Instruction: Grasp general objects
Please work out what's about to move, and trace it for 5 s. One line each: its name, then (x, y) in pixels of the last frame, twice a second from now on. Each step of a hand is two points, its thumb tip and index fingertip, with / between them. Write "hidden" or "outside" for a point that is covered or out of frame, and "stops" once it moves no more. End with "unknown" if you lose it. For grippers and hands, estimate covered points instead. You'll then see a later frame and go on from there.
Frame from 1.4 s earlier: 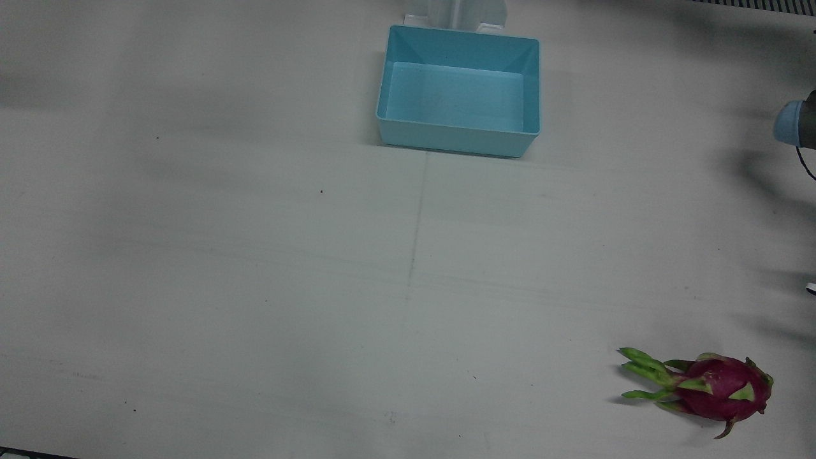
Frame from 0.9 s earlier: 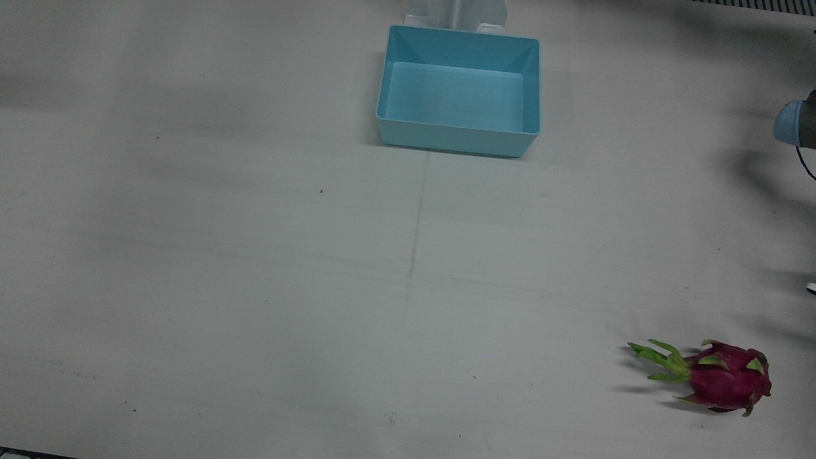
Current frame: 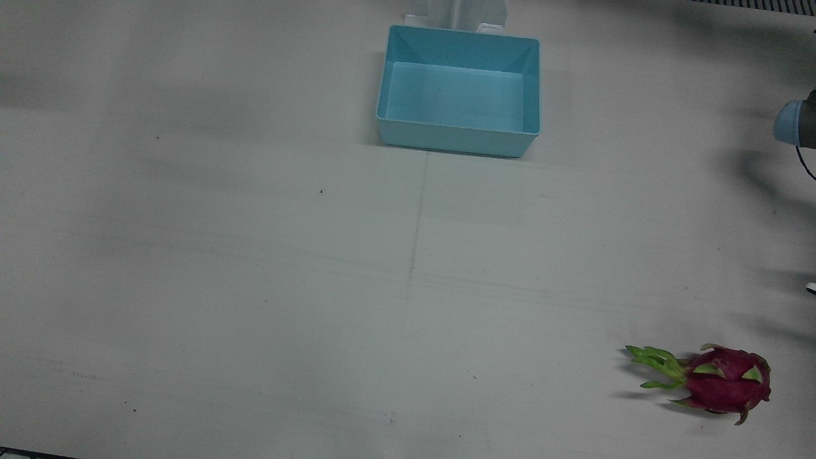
dragon fruit: (711, 379) (711, 379) (711, 379) (711, 379) (711, 379) (711, 379) (711, 378) (709, 376) (709, 373) (712, 366) (716, 359)
white five-fingered robot hand: (807, 287)/(815, 423) (802, 285)/(815, 421) (771, 288)/(803, 426) (736, 293)/(788, 432) (708, 299)/(774, 438) (701, 309)/(765, 446) (695, 317)/(755, 450) (684, 317)/(732, 428) (676, 317)/(717, 409) (676, 313)/(732, 404) (676, 309)/(747, 398)

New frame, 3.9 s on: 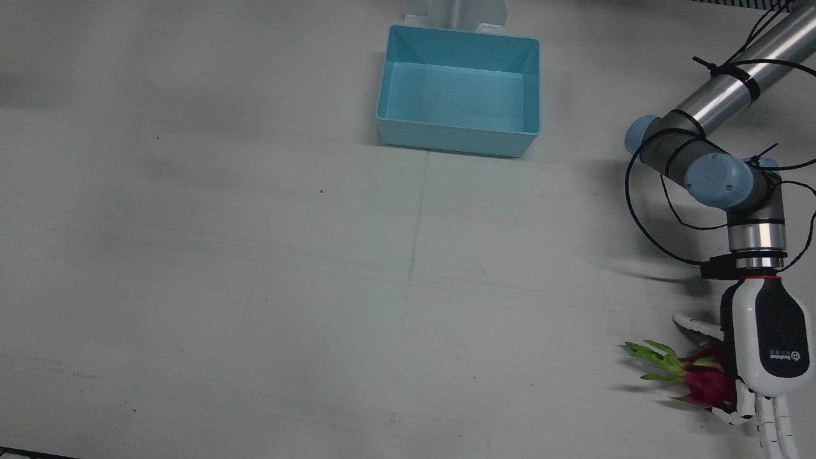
dragon fruit: (708, 375) (711, 368) (715, 361) (719, 354) (670, 308) (617, 260) (565, 184) (514, 103) (489, 65) (476, 44) (464, 24)
white five-fingered robot hand: (676, 317)/(714, 411) (676, 314)/(729, 405) (676, 310)/(743, 400) (676, 306)/(758, 394) (642, 258)/(692, 349) (606, 207)/(622, 300) (572, 143)/(554, 222) (540, 77)/(486, 136) (521, 50)/(457, 94) (508, 40)/(443, 70) (495, 29)/(429, 46)

